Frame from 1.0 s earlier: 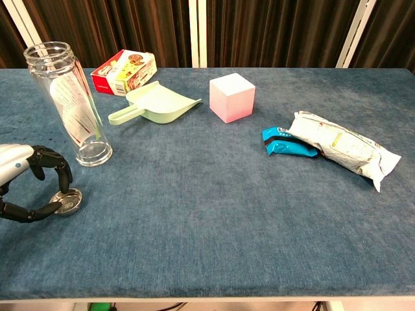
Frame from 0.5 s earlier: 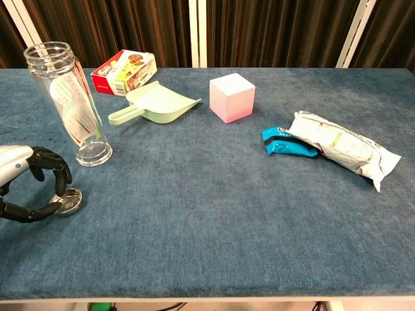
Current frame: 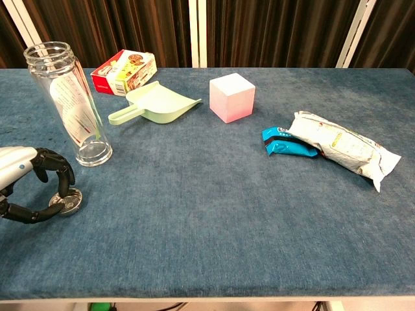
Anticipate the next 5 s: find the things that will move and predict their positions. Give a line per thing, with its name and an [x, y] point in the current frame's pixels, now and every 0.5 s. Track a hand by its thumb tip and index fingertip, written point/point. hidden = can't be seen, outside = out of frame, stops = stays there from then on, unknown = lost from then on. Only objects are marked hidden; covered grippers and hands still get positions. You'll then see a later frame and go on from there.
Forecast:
round metal tea strainer: [66, 201] [67, 201] [41, 189] hidden hidden [27, 31] [40, 40] [47, 48] [50, 53] [51, 53] [51, 58]
left robot hand: [64, 205]/[63, 196] [62, 201]/[62, 196] [34, 187]/[34, 181] outside outside [19, 22]/[17, 17] [33, 35]/[32, 29] [40, 42]/[38, 36] [43, 45]/[40, 39] [44, 45]/[41, 39] [40, 18]/[40, 14]

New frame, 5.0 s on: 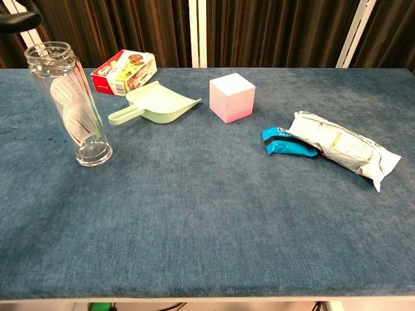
left robot hand: [40, 18]/[40, 14] [10, 14]/[37, 36] [23, 37]/[41, 55] [29, 49]/[39, 59] [34, 55]/[42, 59] [41, 64]/[46, 61] [48, 73]/[48, 62] [54, 79]/[51, 63] [58, 82]/[54, 63] [56, 78]/[52, 61] [23, 34]/[41, 43]

